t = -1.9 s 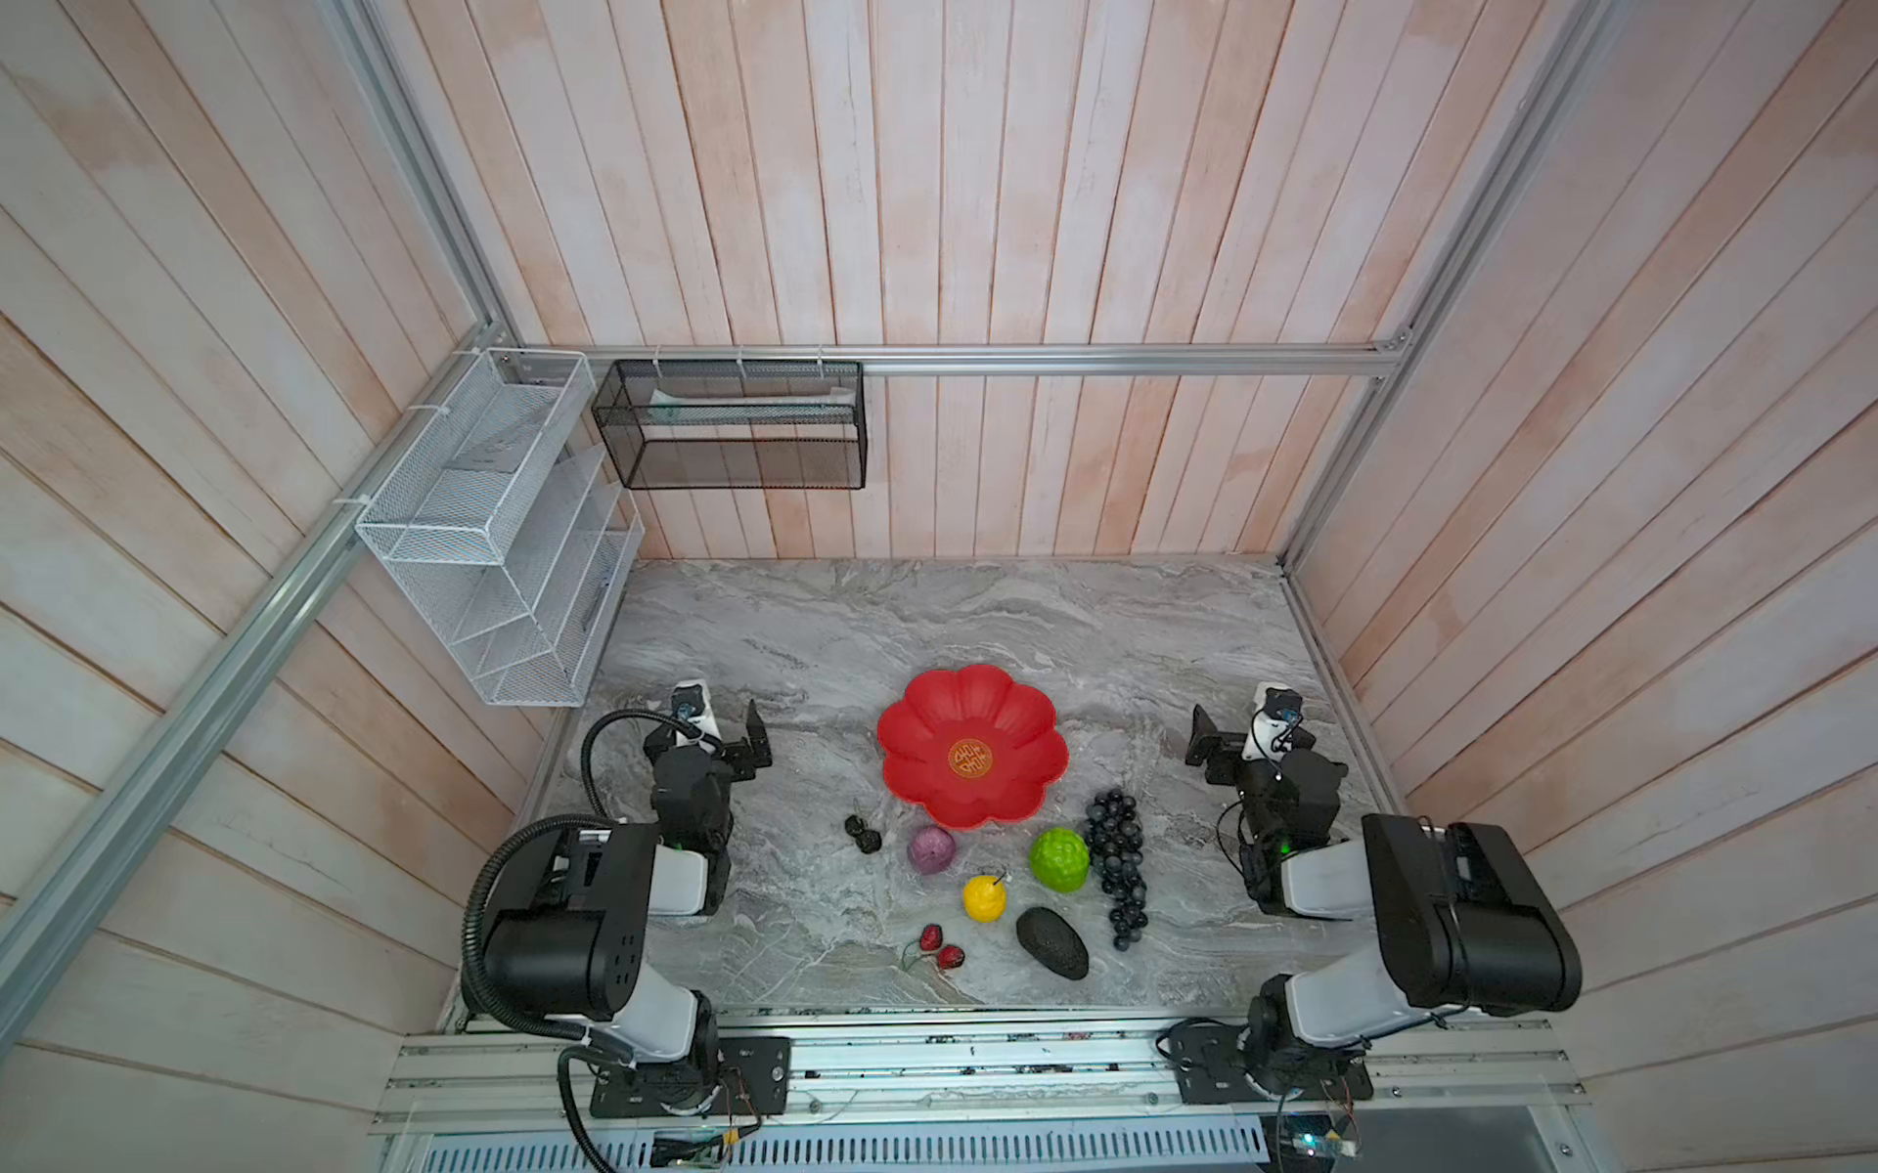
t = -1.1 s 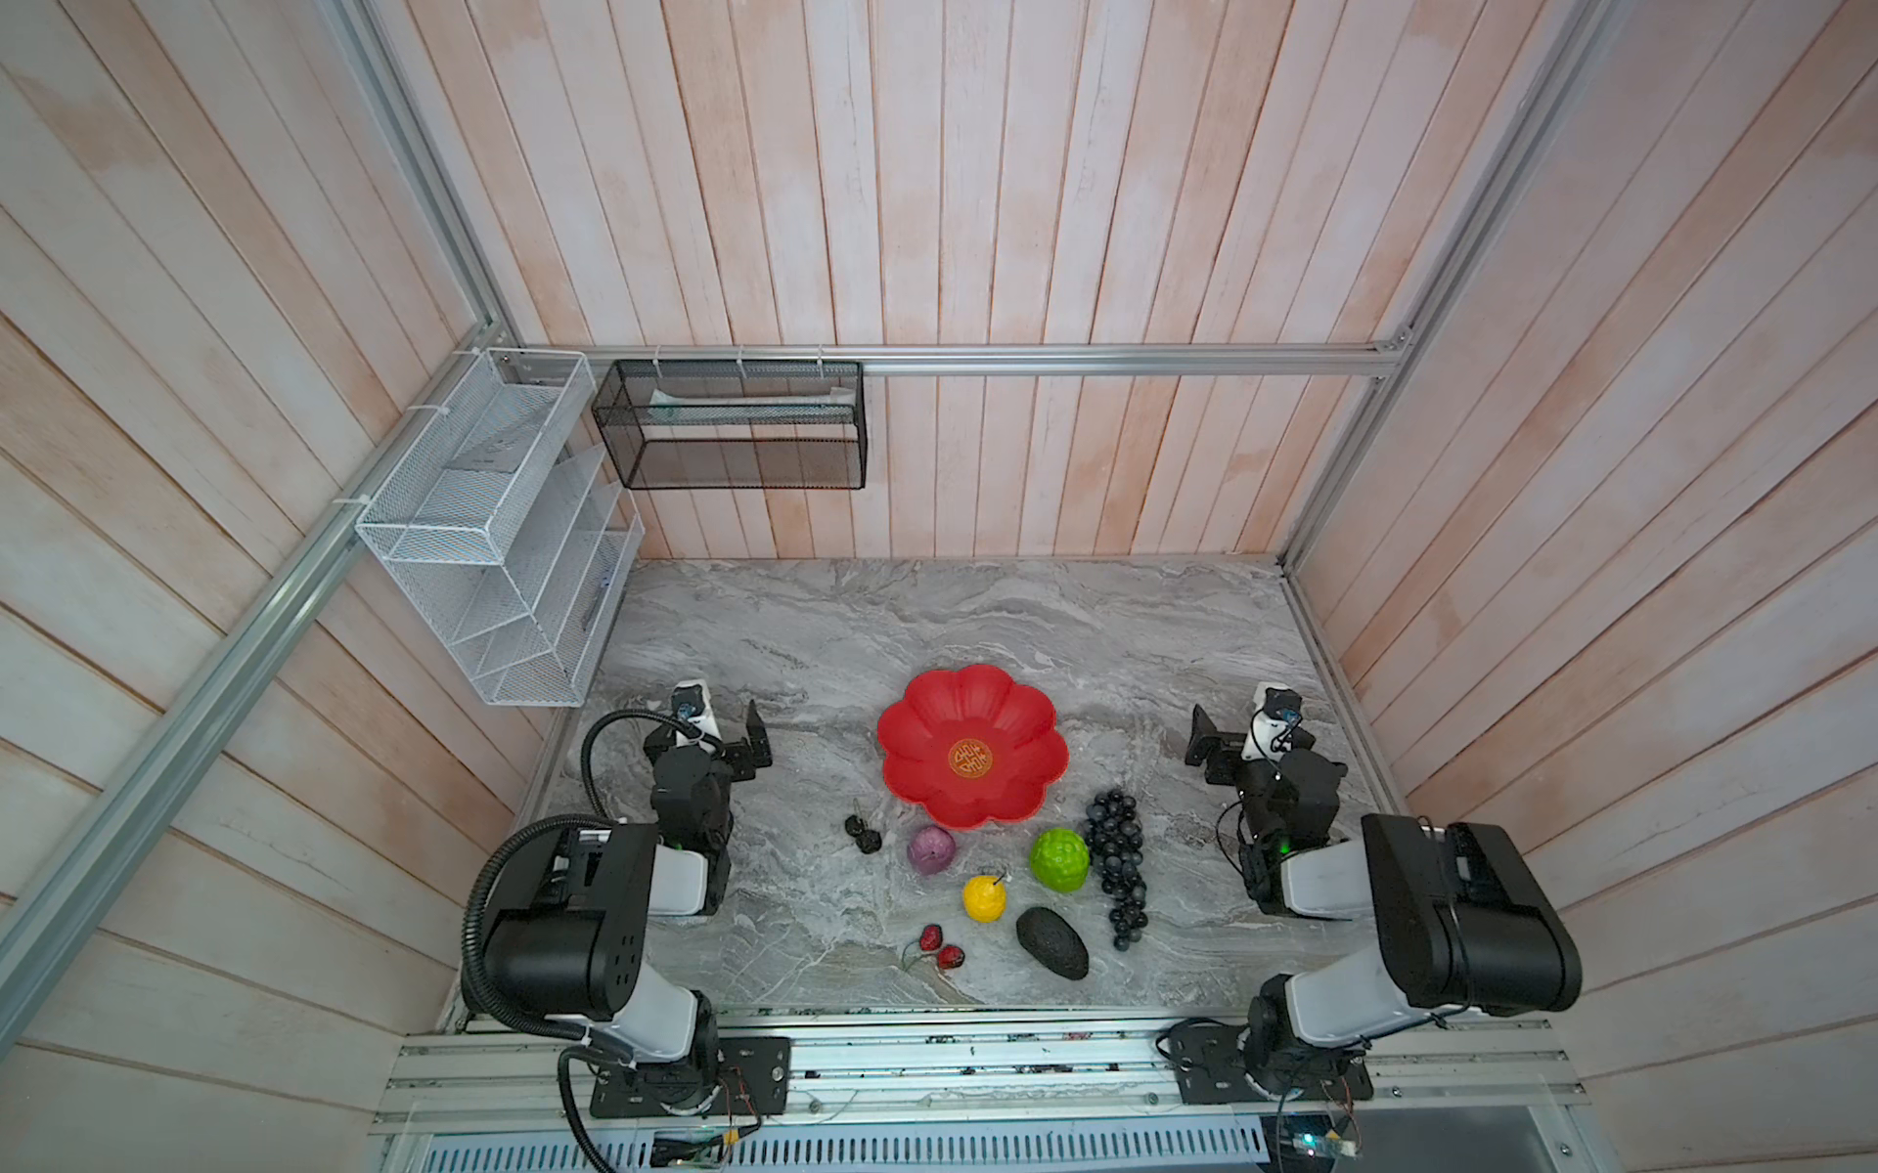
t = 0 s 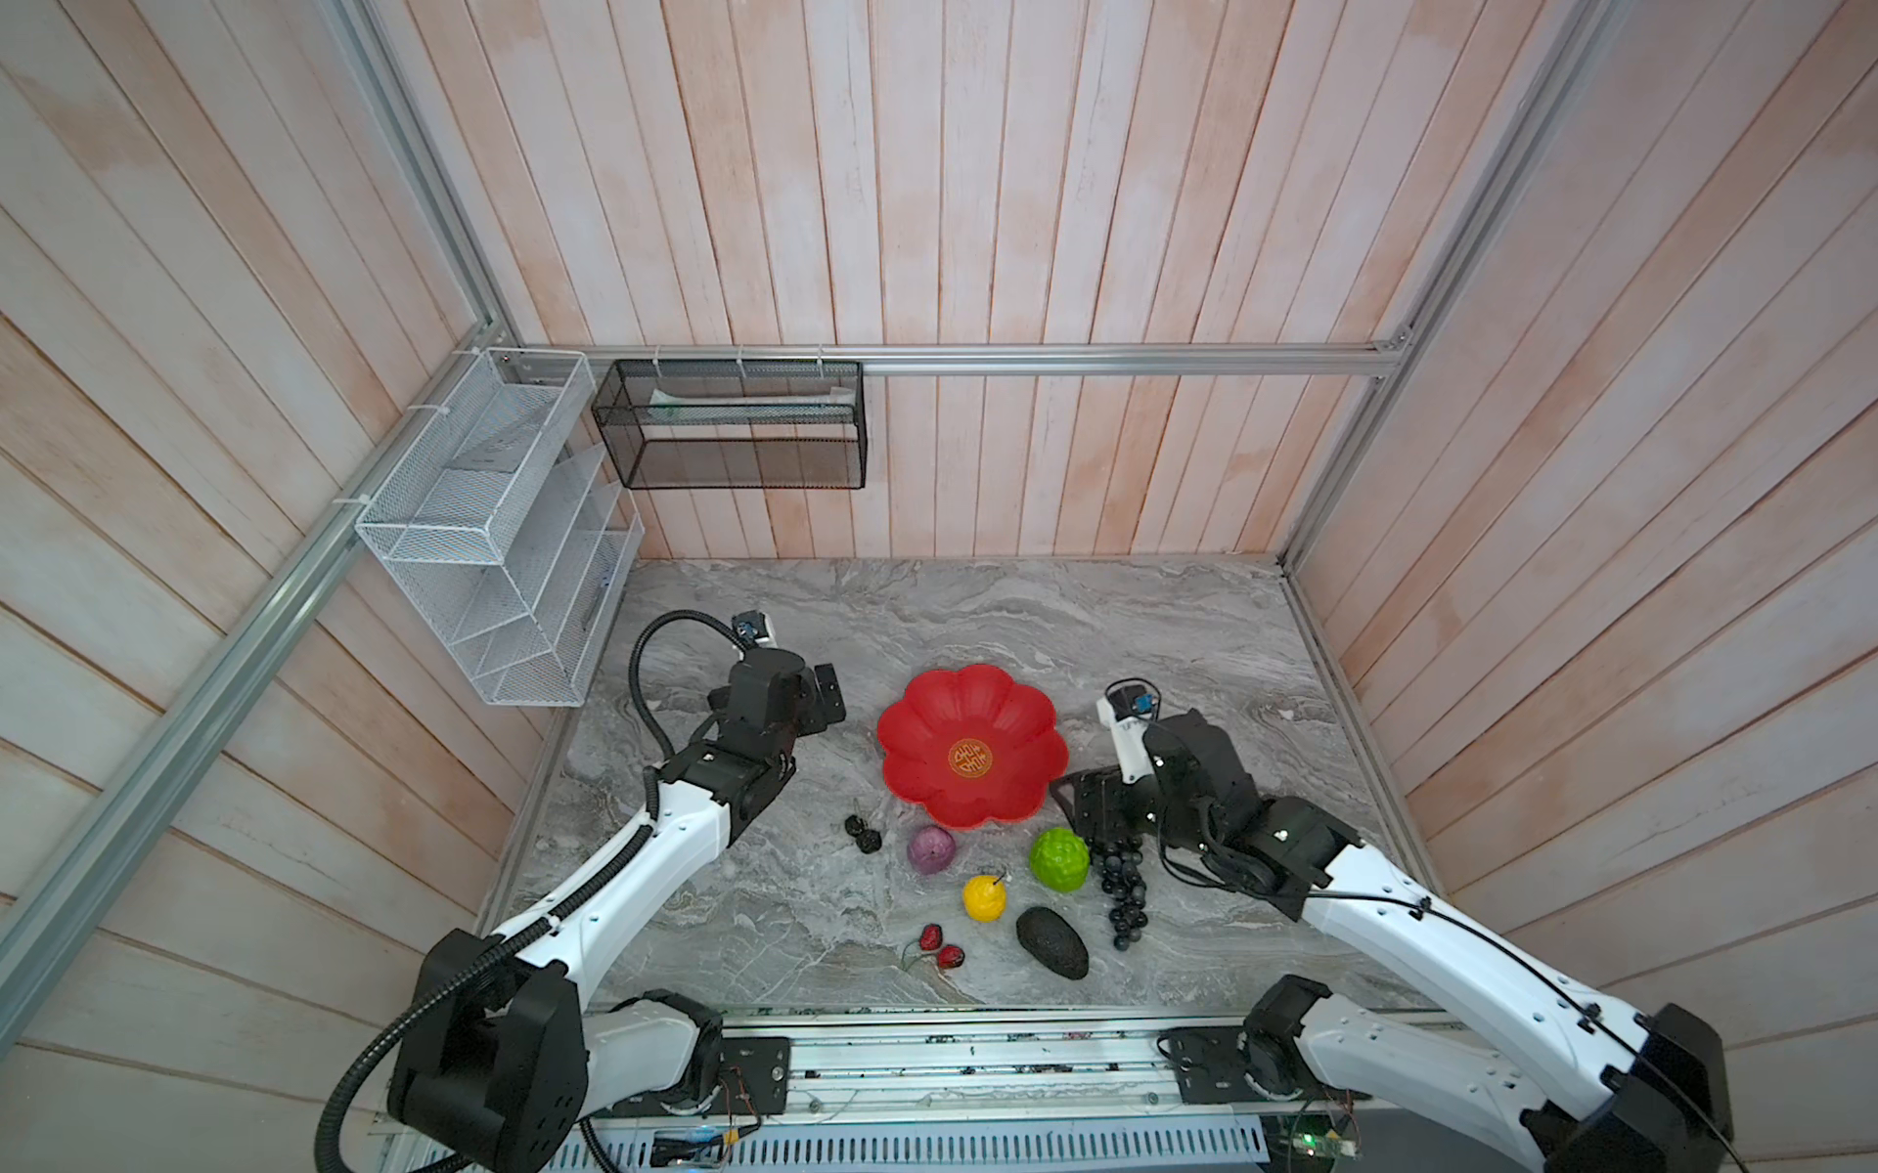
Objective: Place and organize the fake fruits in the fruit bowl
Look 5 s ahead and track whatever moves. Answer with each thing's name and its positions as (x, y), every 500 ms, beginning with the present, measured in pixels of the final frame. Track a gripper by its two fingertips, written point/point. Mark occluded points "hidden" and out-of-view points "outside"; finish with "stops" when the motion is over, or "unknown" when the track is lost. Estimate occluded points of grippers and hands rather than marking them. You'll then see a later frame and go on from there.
green round fruit: (1059, 856) (1059, 859) (1059, 864) (1063, 870) (1060, 846) (1020, 736) (986, 711) (975, 717) stops
robot's left gripper: (751, 688)/(824, 672) (746, 687)/(819, 667) (735, 684)/(808, 661) (730, 685)/(802, 661) (729, 687)/(801, 662) (731, 698)/(804, 673) (726, 712)/(800, 686) (726, 717)/(799, 691) (728, 722)/(802, 697) (781, 743)/(850, 727) (872, 837)/(937, 843)
robot's right gripper: (1054, 785)/(1106, 774) (1026, 853)/(1081, 833) (1020, 856)/(1064, 837) (1021, 872)/(1063, 853) (1027, 843)/(1066, 827) (995, 698)/(1031, 690) (955, 710)/(989, 699) (944, 713)/(977, 701) (939, 716)/(985, 695) (944, 668)/(995, 645) (976, 657)/(1030, 638)

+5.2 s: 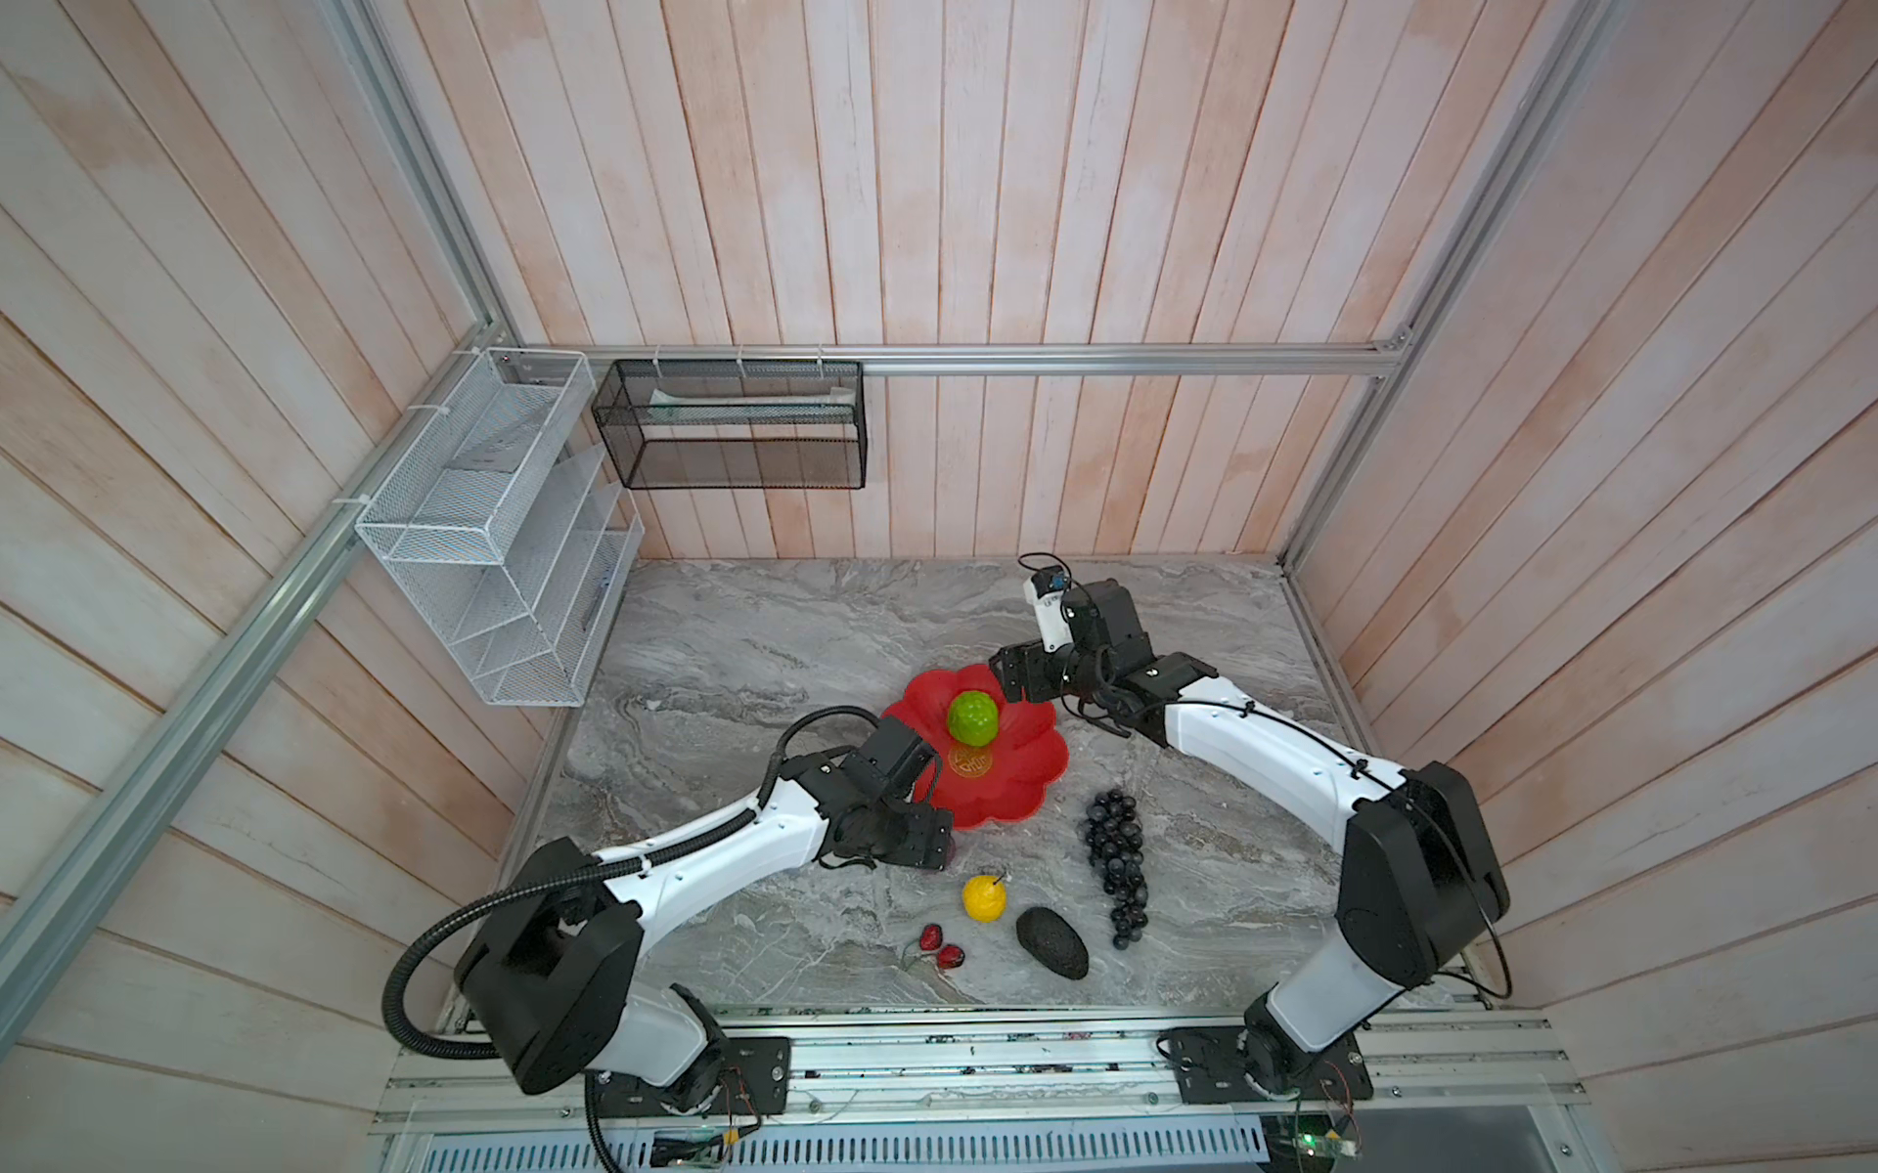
purple round fruit: (930, 847) hidden hidden hidden hidden hidden hidden hidden hidden hidden (936, 739)
robot's left gripper: (882, 841)/(946, 850) (897, 843)/(956, 854) (909, 848)/(951, 857) (911, 843)/(948, 851) (896, 841)/(932, 847) (898, 774)/(933, 774) (910, 721)/(943, 720) (920, 728)/(952, 726) (921, 738)/(962, 735) (913, 734)/(961, 730) (893, 777)/(945, 777)
robot's right gripper: (991, 663)/(1045, 649) (993, 657)/(1046, 645) (994, 667)/(1045, 654) (995, 667)/(1045, 655) (997, 663)/(1046, 651) (996, 660)/(1044, 647) (997, 661)/(1044, 649) (1006, 678)/(1053, 667) (1011, 679)/(1058, 669) (1017, 684)/(1065, 672) (995, 818)/(1041, 796)

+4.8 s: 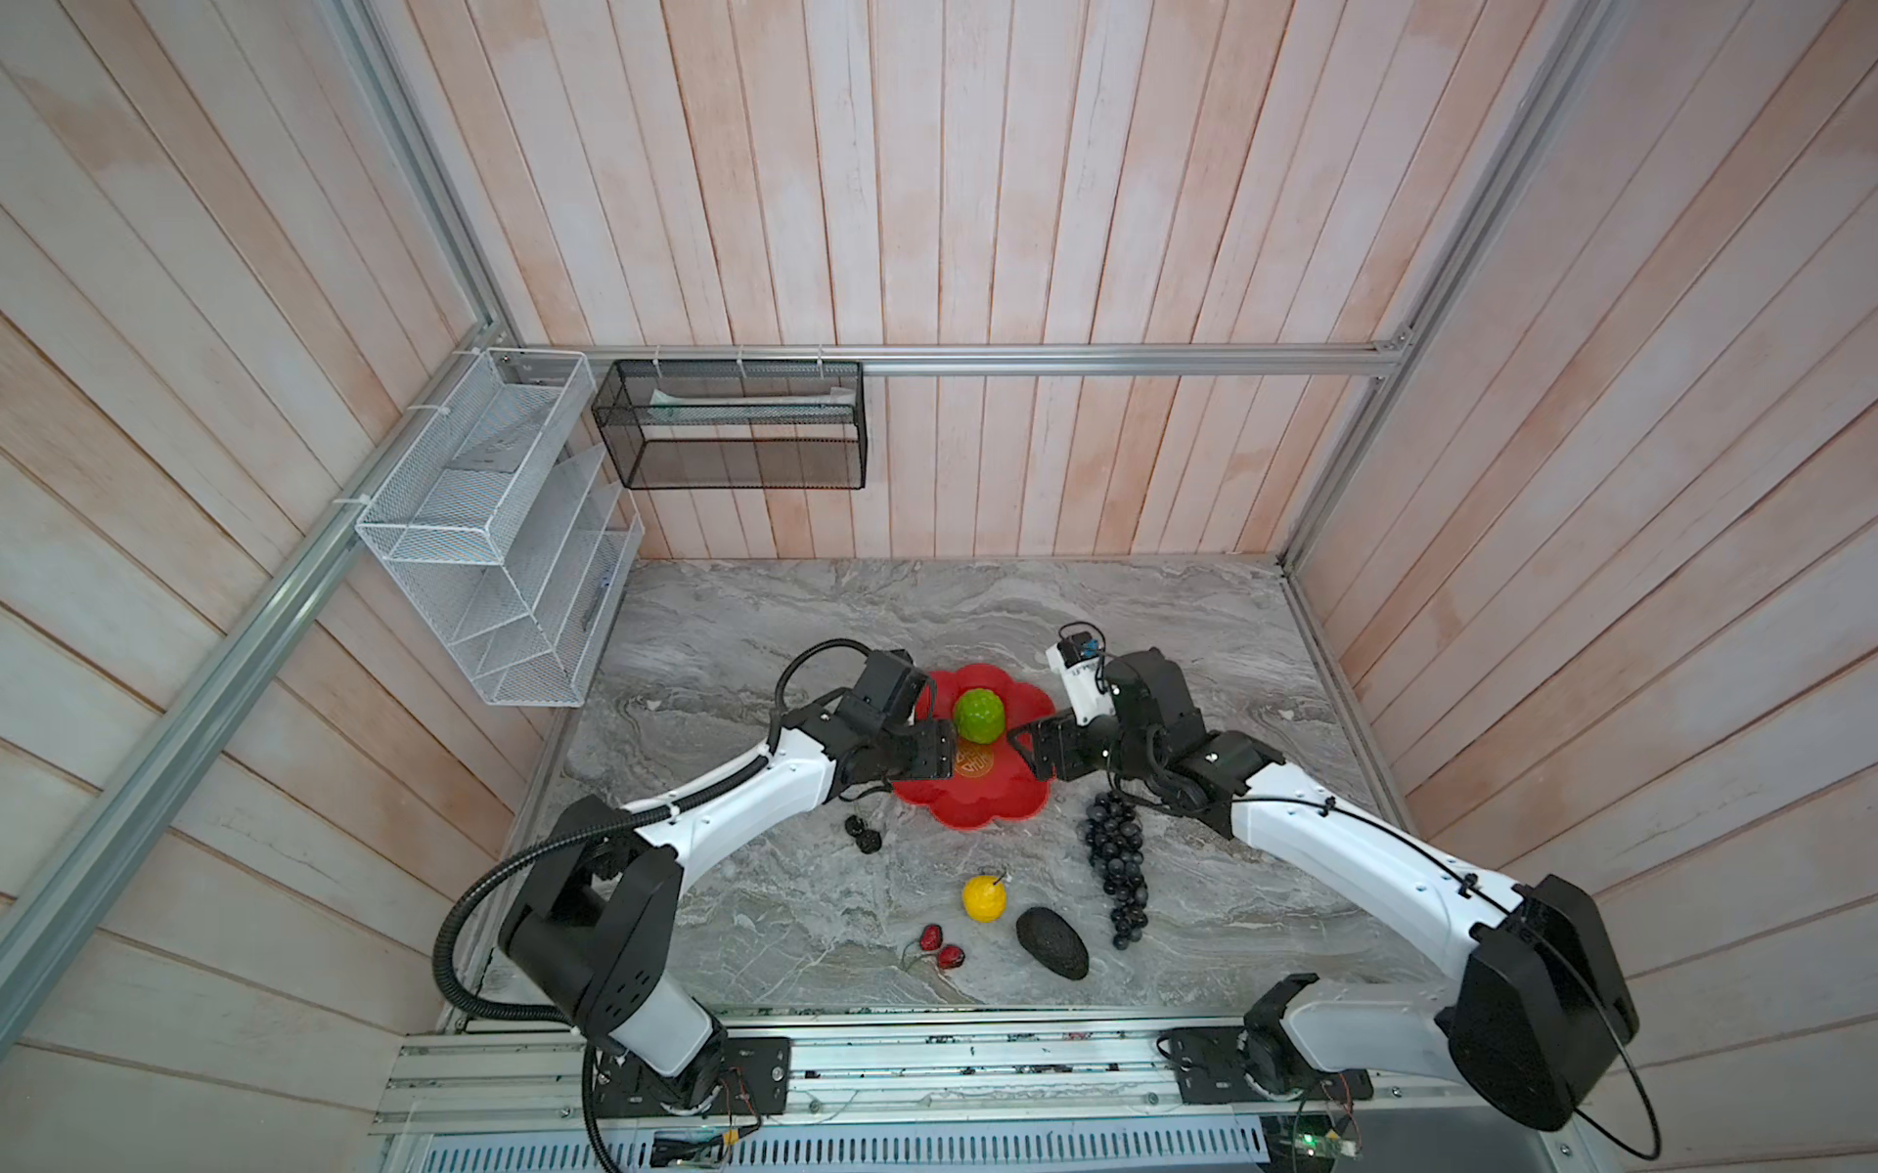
dark avocado: (1051, 941) (1051, 941) (1054, 941) (1059, 935) (1027, 846) (998, 773) (986, 768) stops
robot's left gripper: (902, 754)/(953, 751) (882, 770)/(935, 768) (880, 759)/(932, 755) (876, 758)/(927, 752) (856, 762)/(907, 755) (840, 770)/(892, 761) (836, 776)/(888, 766) (849, 784)/(902, 776) (932, 835)/(987, 846) (970, 876)/(1028, 905) (965, 882)/(1011, 909)
robot's right gripper: (1009, 736)/(1055, 720) (1007, 909)/(1059, 885) (1030, 953)/(1078, 932) (1036, 939)/(1070, 925) (1008, 775)/(1039, 772) (975, 785)/(1003, 776) (966, 779)/(996, 768) (961, 762)/(1002, 746) (1012, 734)/(1061, 718) (1071, 725)/(1122, 721) (1068, 726)/(1116, 723)

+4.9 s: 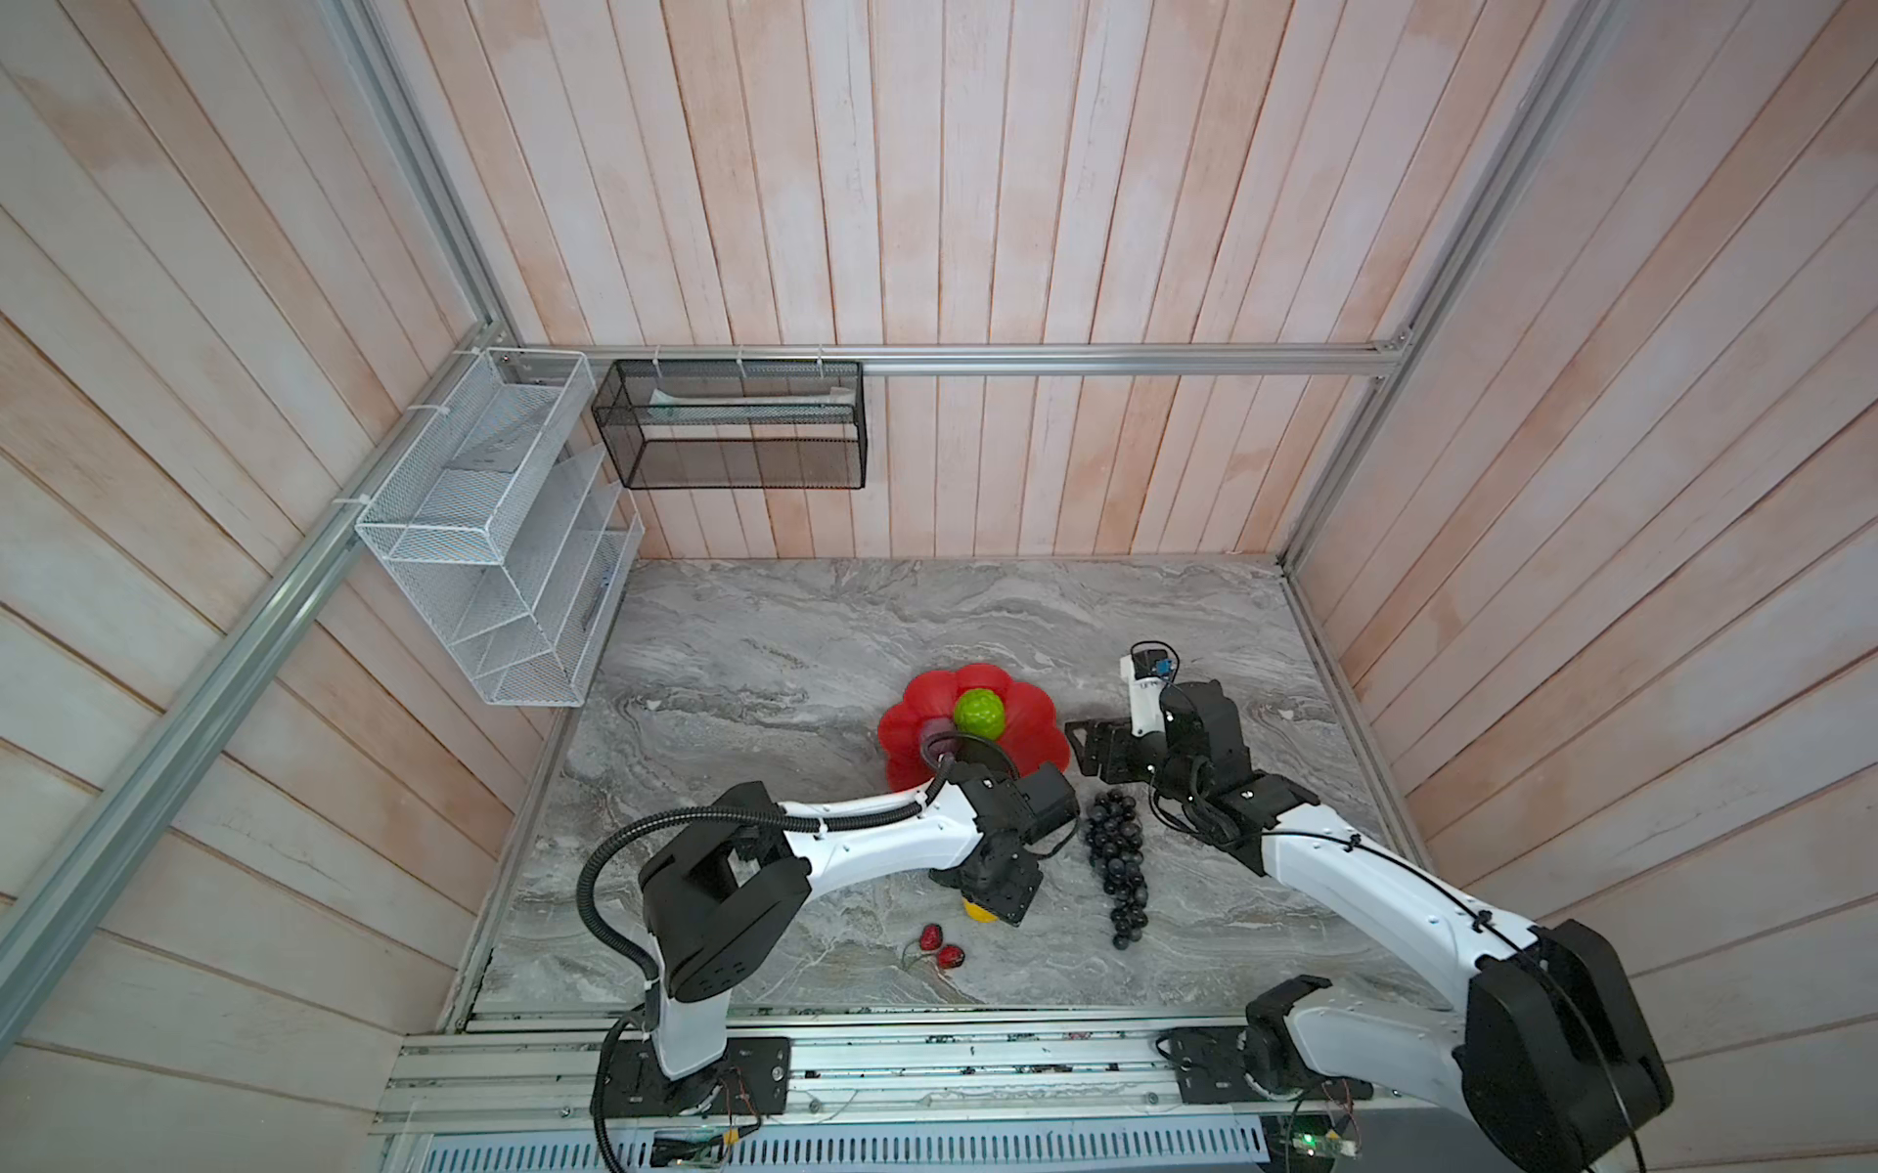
yellow lemon: (983, 897) (981, 900) (964, 853) (943, 790) (942, 772) stops
robot's left gripper: (964, 881)/(1013, 908) (968, 890)/(1002, 909) (935, 871)/(970, 881) (916, 770)/(949, 770) (929, 775)/(960, 776) (927, 773)/(969, 774) (917, 760)/(967, 764) (895, 764)/(946, 768) (882, 773)/(932, 776) (881, 774)/(931, 777) (890, 760)/(939, 761)
robot's right gripper: (1068, 727)/(1116, 724) (1065, 726)/(1112, 724) (1062, 724)/(1108, 722) (1058, 716)/(1098, 714) (1055, 721)/(1094, 719) (1062, 745)/(1103, 743) (1089, 755)/(1131, 756) (1116, 793)/(1150, 800) (1116, 798)/(1142, 804) (1119, 777)/(1147, 786) (1106, 776)/(1129, 785)

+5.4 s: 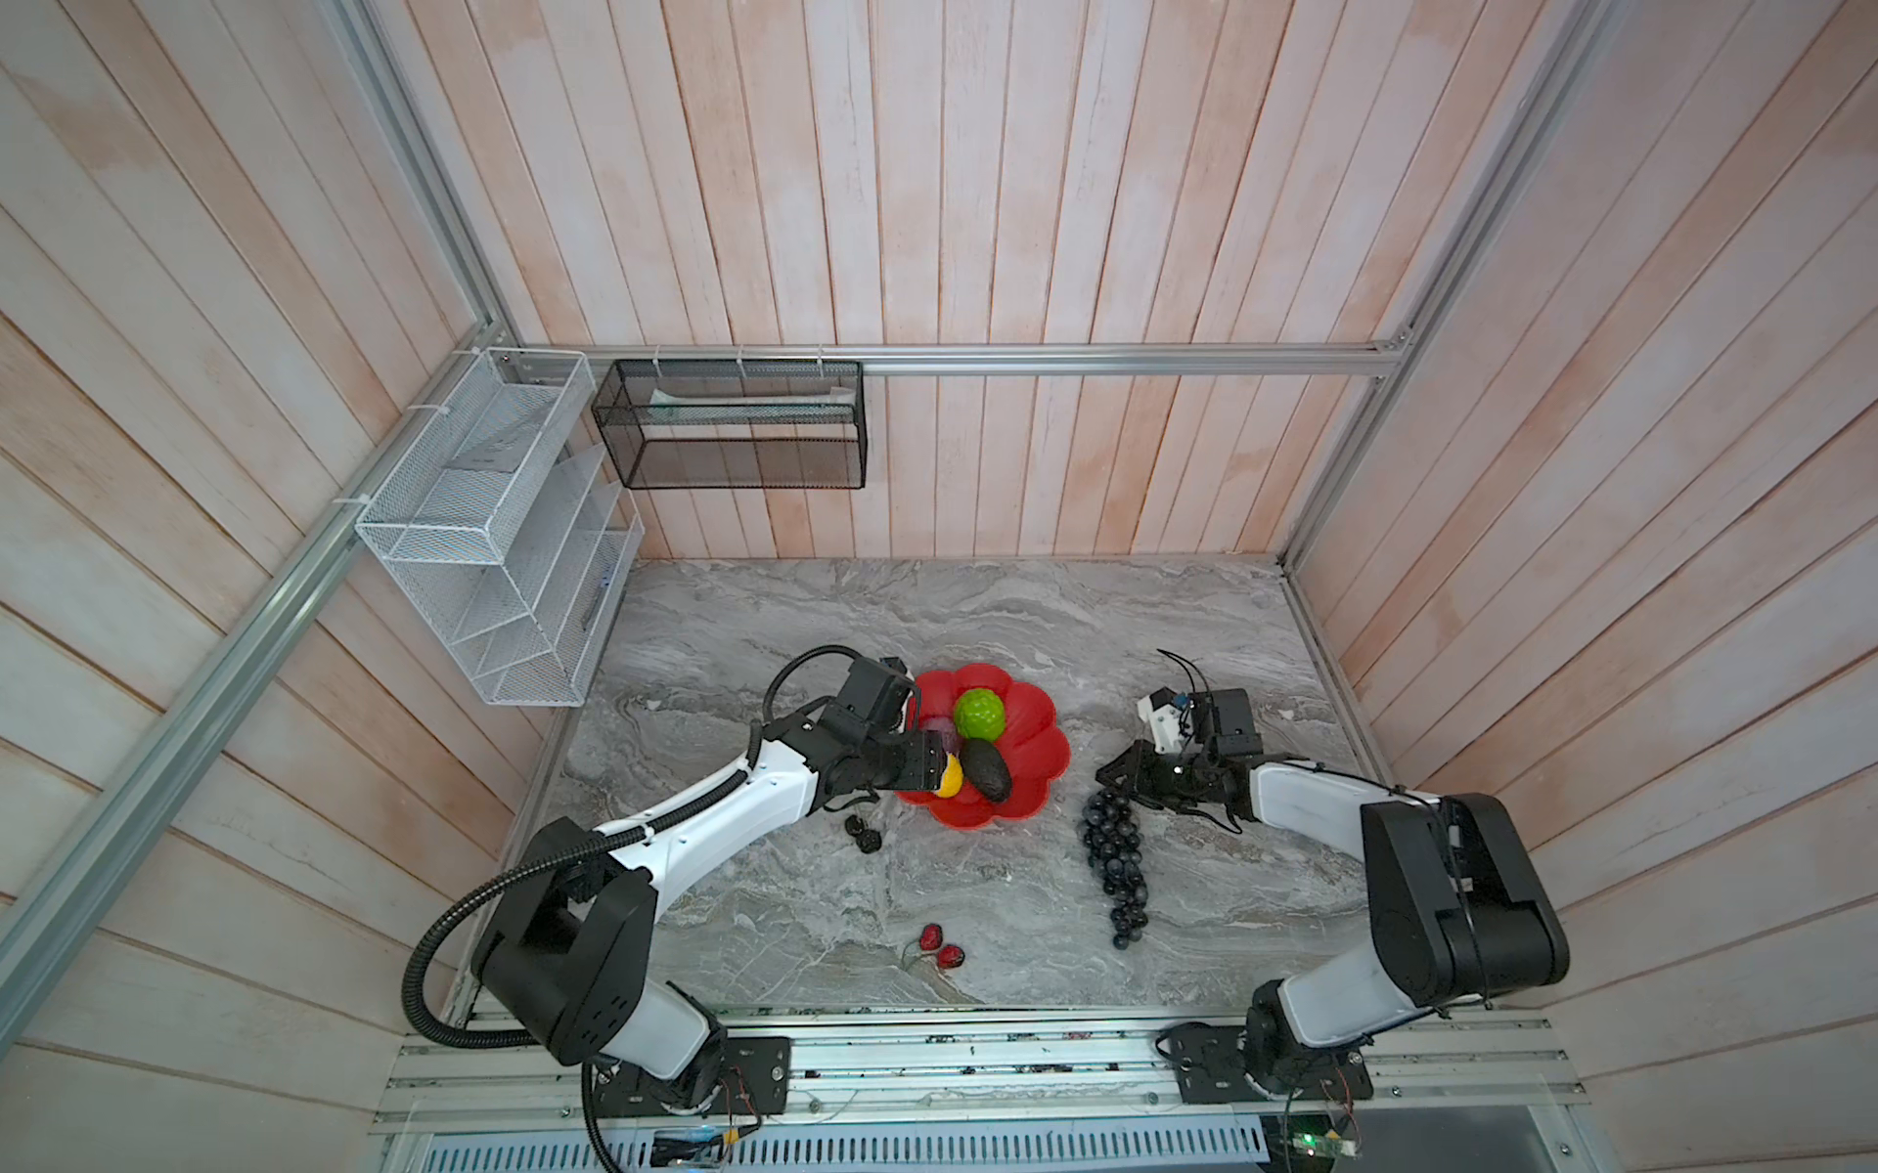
robot's right gripper: (1097, 776)/(1104, 779) (1100, 758)/(1100, 758) (1088, 752)/(1116, 756) (1072, 783)/(1101, 779) (1097, 784)/(1103, 783) (1116, 783)/(1117, 783) (1125, 757)/(1125, 757) (1155, 801)/(1174, 807) (1126, 808)/(1152, 815) (1117, 800)/(1123, 802) (1123, 776)/(1123, 776)

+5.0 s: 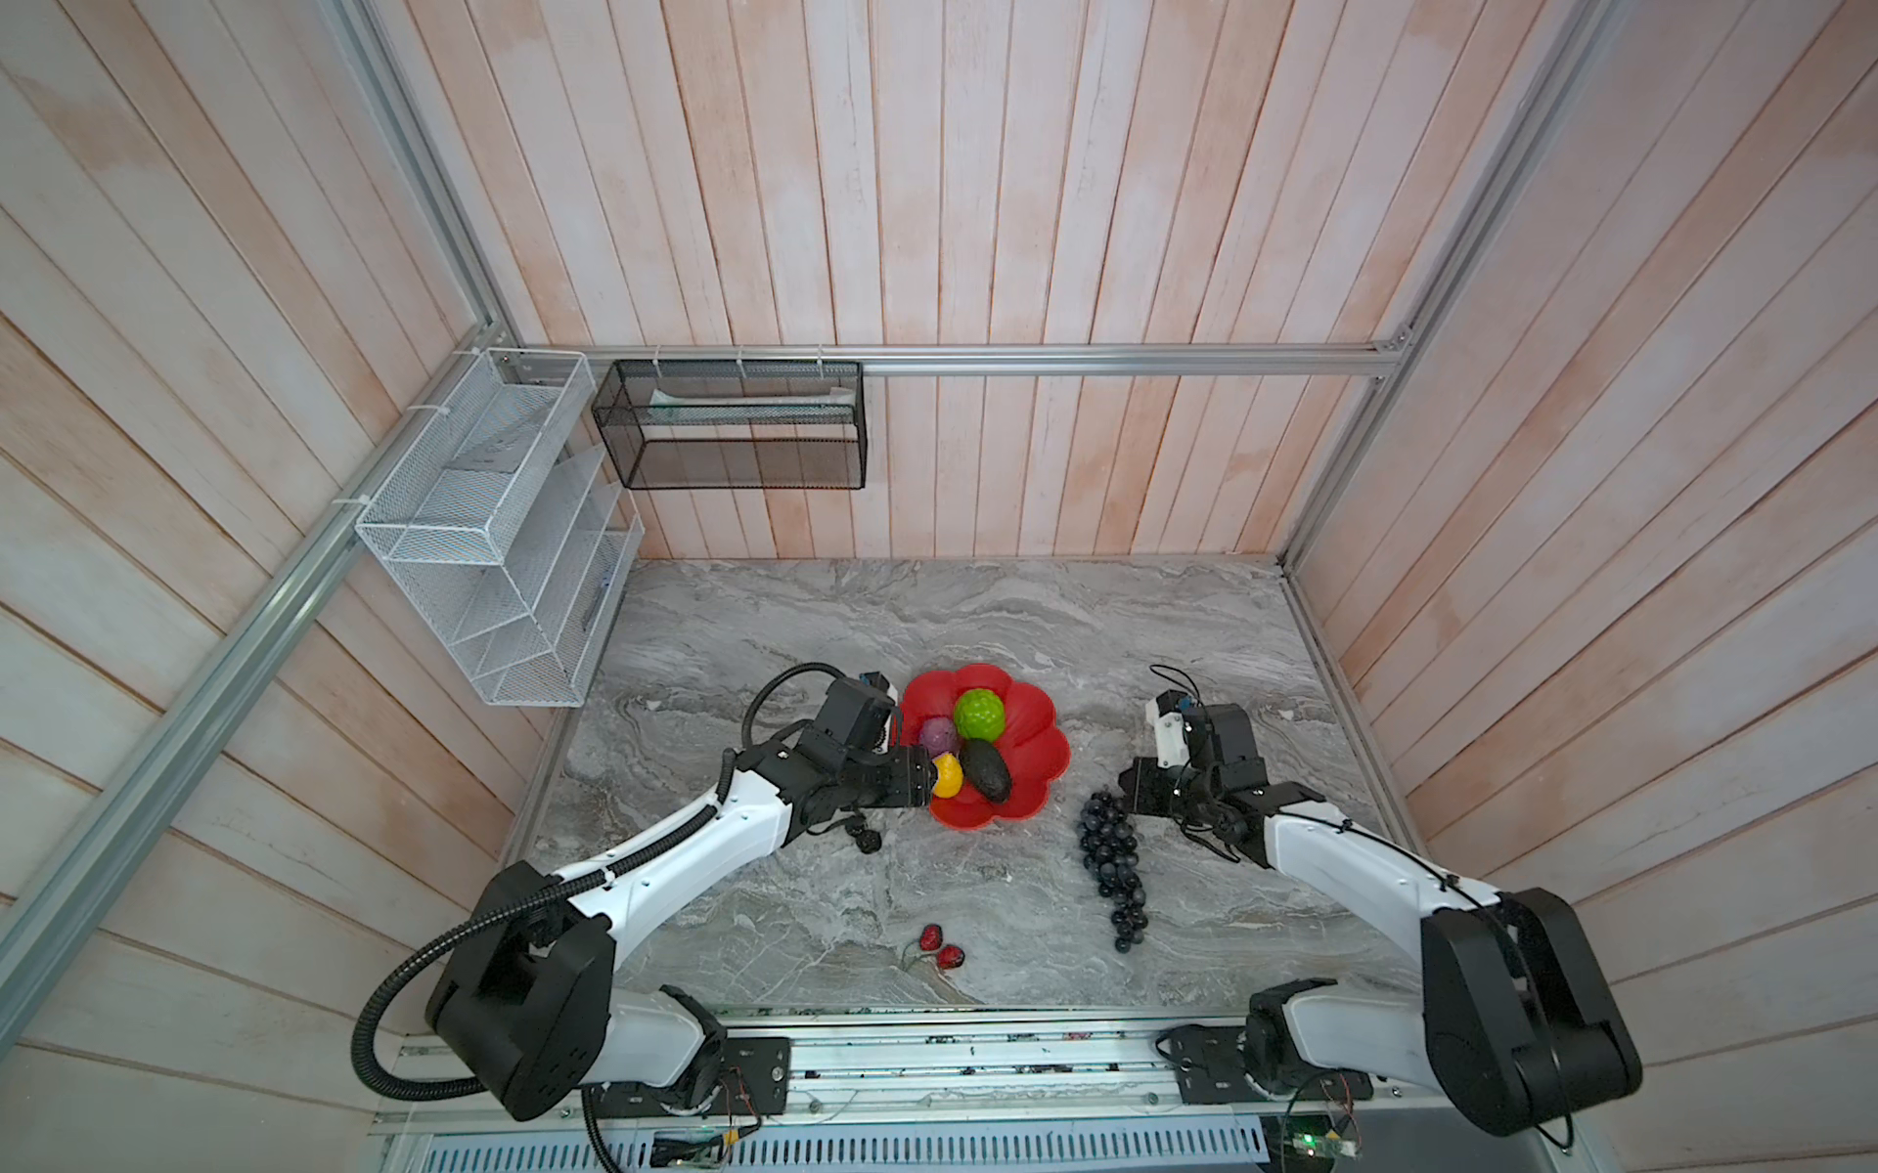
robot's right gripper: (1121, 779)/(1122, 779) (1139, 778)/(1147, 780) (1129, 808)/(1154, 814) (1121, 806)/(1137, 809) (1113, 806)/(1145, 812) (1098, 813)/(1128, 815) (1086, 800)/(1098, 799) (1084, 792)/(1085, 792) (1101, 765)/(1102, 765) (1097, 794)/(1117, 799) (1078, 801)/(1092, 806)

